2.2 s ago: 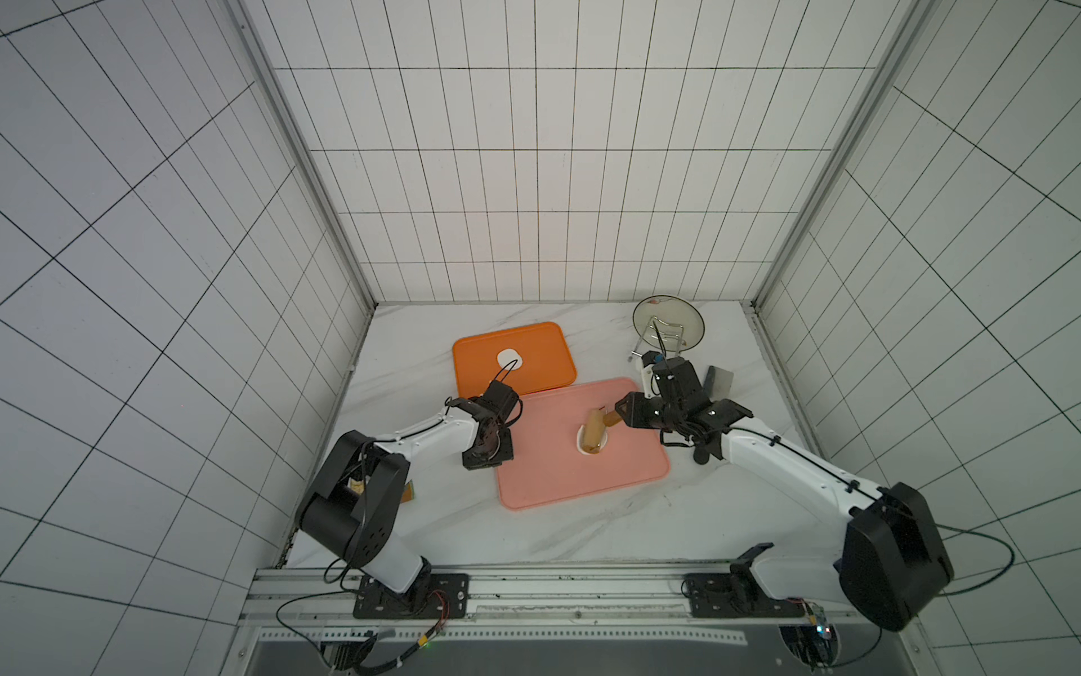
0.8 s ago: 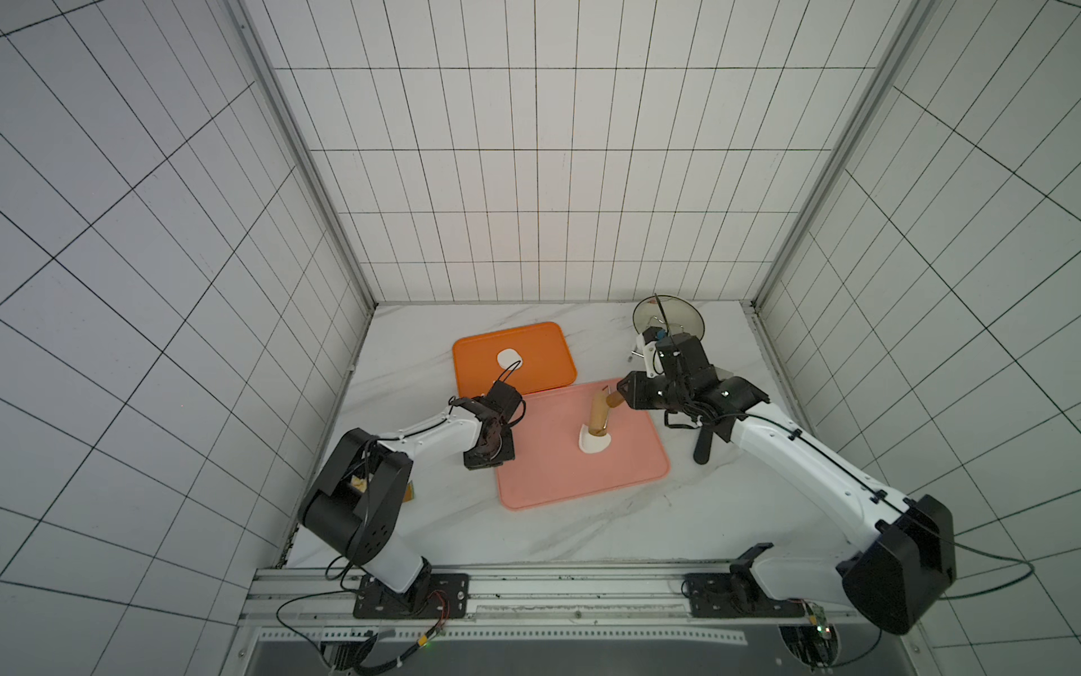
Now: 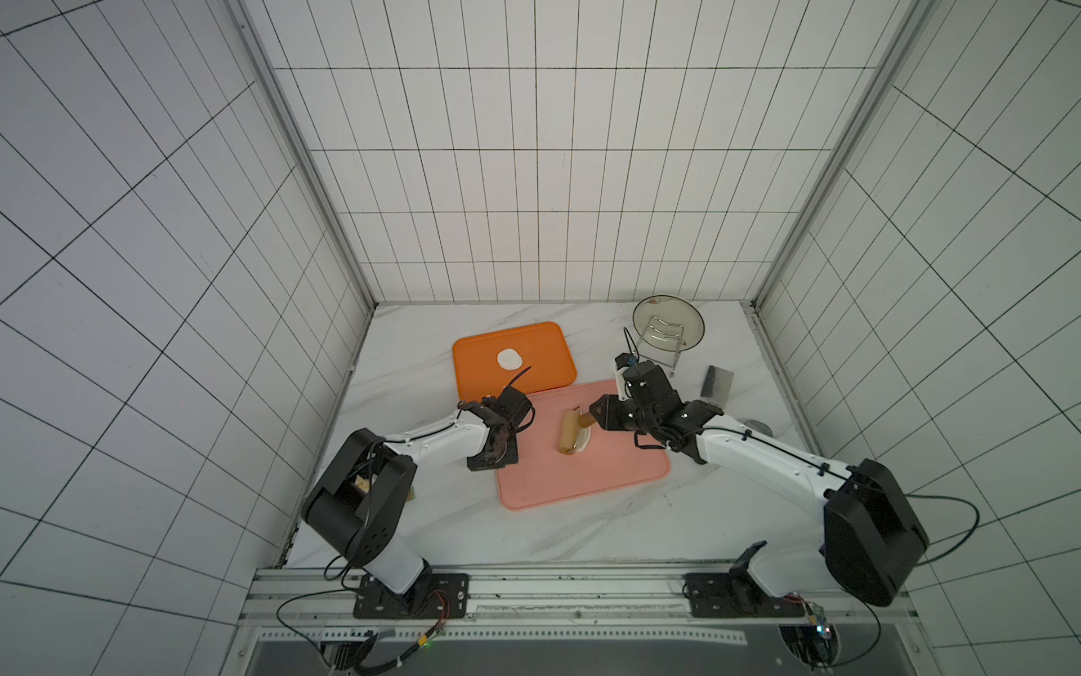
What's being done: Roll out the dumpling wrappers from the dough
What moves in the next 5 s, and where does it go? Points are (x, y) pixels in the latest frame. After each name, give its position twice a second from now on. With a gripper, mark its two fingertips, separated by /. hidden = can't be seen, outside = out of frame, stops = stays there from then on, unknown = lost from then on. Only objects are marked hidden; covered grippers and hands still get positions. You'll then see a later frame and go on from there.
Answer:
wooden dough roller: (581, 424) (591, 431) (597, 434) (604, 436) (608, 436) (609, 435) (596, 429) (583, 424) (572, 419) (575, 420) (601, 431)
white dough piece: (579, 438) (581, 439) (585, 439) (592, 439) (595, 439) (594, 436) (582, 430) (570, 423) (560, 417) (561, 420) (589, 434)
robot's right gripper: (594, 408)/(604, 409) (607, 424)/(617, 425) (614, 428)/(624, 430) (620, 430)/(631, 432) (625, 430)/(635, 433) (631, 431)/(642, 433) (620, 421)/(631, 423) (598, 413)/(608, 415) (588, 410)/(597, 412) (591, 410)/(601, 413) (621, 425)/(631, 428)

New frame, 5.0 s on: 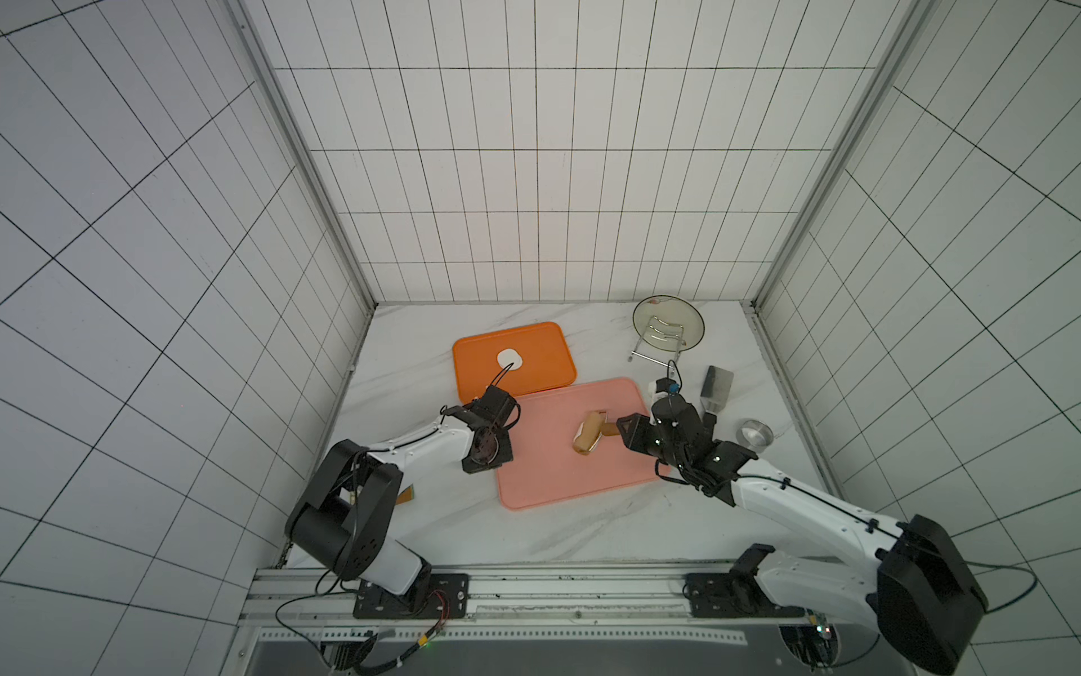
wooden dough roller: (601, 431) (616, 436) (622, 439) (595, 424) (575, 415) (568, 412) (584, 420) (607, 432) (621, 442) (600, 436) (584, 425)
white dough piece: (589, 434) (601, 438) (608, 441) (583, 428) (563, 415) (555, 413) (573, 418) (597, 432) (608, 442) (588, 440) (570, 430)
robot's right gripper: (621, 425)/(631, 428) (637, 430)/(647, 434) (641, 432)/(651, 436) (612, 418)/(622, 421) (594, 411)/(603, 413) (583, 406)/(592, 408) (607, 418)/(616, 421) (627, 431)/(636, 435) (640, 432)/(651, 435) (611, 420)/(622, 420) (593, 407)/(603, 407)

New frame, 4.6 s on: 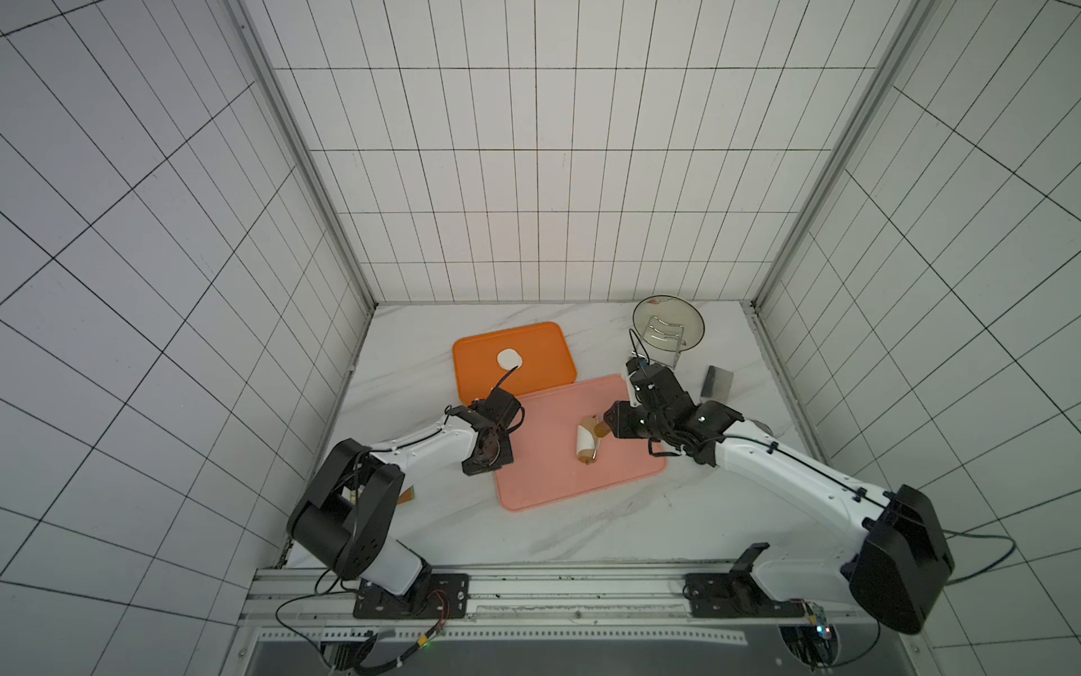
wooden dough roller: (596, 434) (586, 424) (604, 424) (575, 412) (555, 411) (552, 412) (553, 414) (564, 416) (569, 418) stops
white dough piece: (584, 439) (573, 429) (592, 426) (562, 416) (543, 409) (540, 411) (541, 413) (554, 414) (559, 417) stops
robot's left gripper: (492, 463)/(493, 463) (492, 463)/(493, 463) (491, 462)/(492, 462) (491, 462)/(492, 462) (491, 462)/(492, 462) (491, 462)/(492, 462) (491, 462)/(492, 461) (491, 462)/(492, 461) (491, 460)/(492, 460) (489, 436)/(503, 432) (493, 440)/(507, 436)
robot's right gripper: (606, 415)/(617, 415) (590, 405)/(600, 405) (625, 413)/(635, 415) (586, 403)/(596, 404) (570, 403)/(579, 404) (553, 402)/(562, 402) (581, 409)/(590, 411) (582, 412)/(591, 414) (590, 413)/(599, 415) stops

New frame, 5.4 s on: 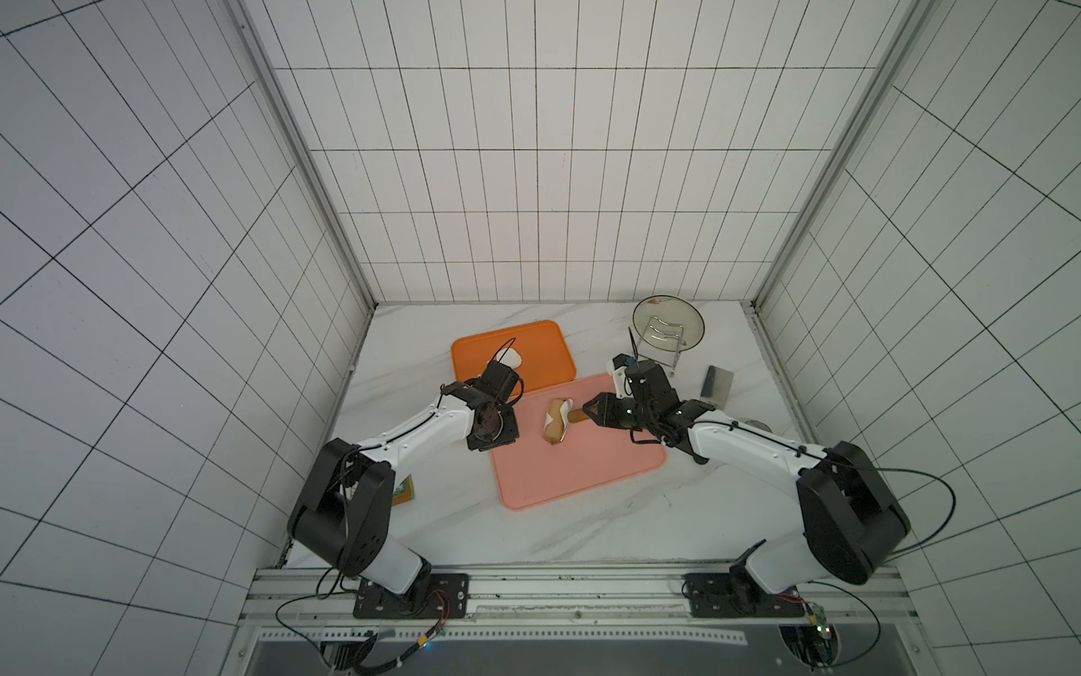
wooden dough roller: (569, 417) (574, 419) (580, 422) (588, 424) (586, 421) (582, 418) (595, 421) (597, 417) (607, 425) (609, 418) (597, 416)
white dough piece: (559, 417) (562, 421) (565, 421) (576, 421) (575, 419) (573, 416) (583, 419) (585, 414) (597, 420) (602, 412) (588, 409)
robot's right gripper: (587, 410)/(596, 412) (591, 409)/(600, 409) (595, 420)/(610, 420) (602, 423)/(613, 422) (608, 414)/(619, 413) (589, 420)/(599, 419) (608, 422)/(618, 422) (608, 413)/(618, 413) (638, 435)/(649, 436) (620, 414)/(631, 412) (601, 426)/(611, 425)

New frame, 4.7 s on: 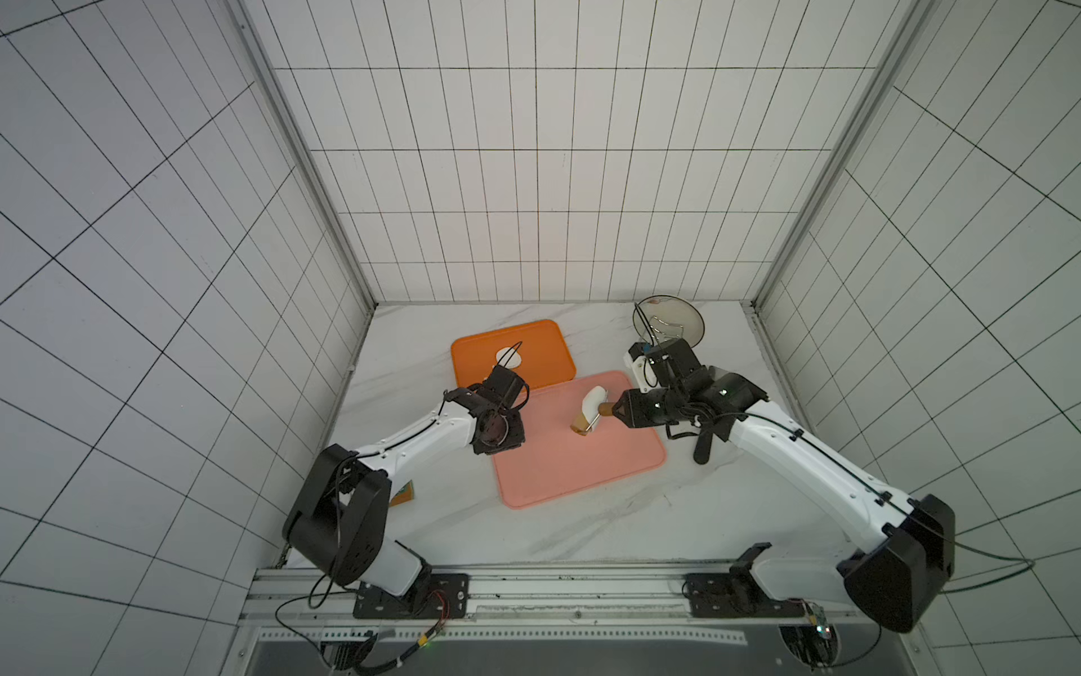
wooden dough roller: (600, 411) (595, 418) (595, 425) (586, 418) (570, 413) (581, 422) (592, 427) (605, 432) (610, 432) (581, 422) (572, 419)
white dough piece: (593, 404) (586, 411) (586, 418) (580, 411) (562, 406) (569, 415) (579, 421) (595, 427) (600, 429) (568, 419) (560, 417)
robot's left gripper: (503, 443)/(515, 440) (503, 443)/(515, 440) (502, 443)/(514, 439) (502, 442)/(514, 439) (502, 443)/(513, 440) (501, 442)/(513, 439) (502, 443)/(513, 440) (502, 443)/(514, 440) (503, 442)/(515, 439) (505, 442)/(516, 439) (512, 424)/(526, 420)
robot's right gripper: (614, 411)/(624, 410) (595, 422)/(605, 422) (616, 428)/(626, 428) (602, 419)/(612, 419) (578, 416)/(586, 416) (605, 430)/(614, 430) (609, 429)/(619, 429) (622, 431)/(633, 430) (627, 435)/(638, 433) (594, 427)/(604, 426) (588, 426)/(597, 425)

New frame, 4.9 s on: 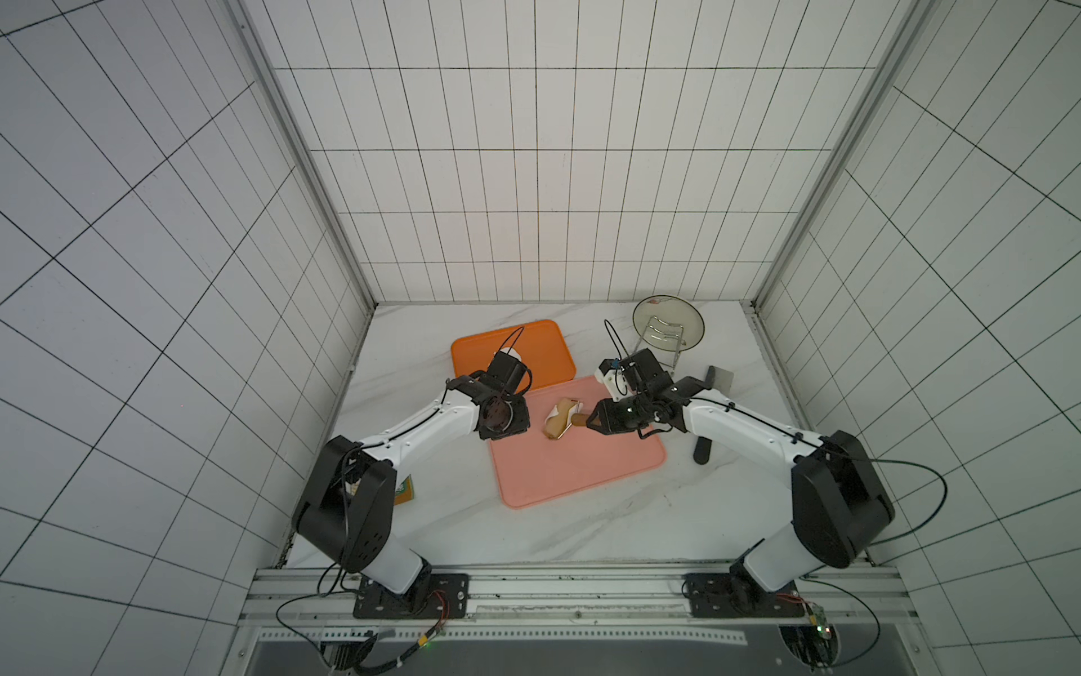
wooden dough roller: (573, 419) (569, 417) (568, 417) (576, 422) (594, 433) (605, 436) (584, 409) (566, 402) (558, 401) (577, 412) (599, 424)
robot's left gripper: (510, 429)/(523, 425) (523, 417)/(540, 412) (535, 411)/(552, 406) (532, 409)/(546, 406) (526, 412)/(540, 409) (516, 417)/(533, 413) (495, 430)/(513, 425) (481, 468)/(496, 463) (486, 466)/(496, 463) (492, 459)/(495, 458) (492, 458)/(493, 458)
robot's right gripper: (590, 426)/(599, 425) (585, 426)/(594, 425) (583, 426)/(592, 425) (589, 431)/(598, 430) (612, 443)/(622, 442) (632, 450)/(643, 449) (603, 394)/(613, 392) (575, 401)/(584, 400) (568, 402)/(577, 401) (594, 418)/(604, 418) (619, 433)/(629, 434)

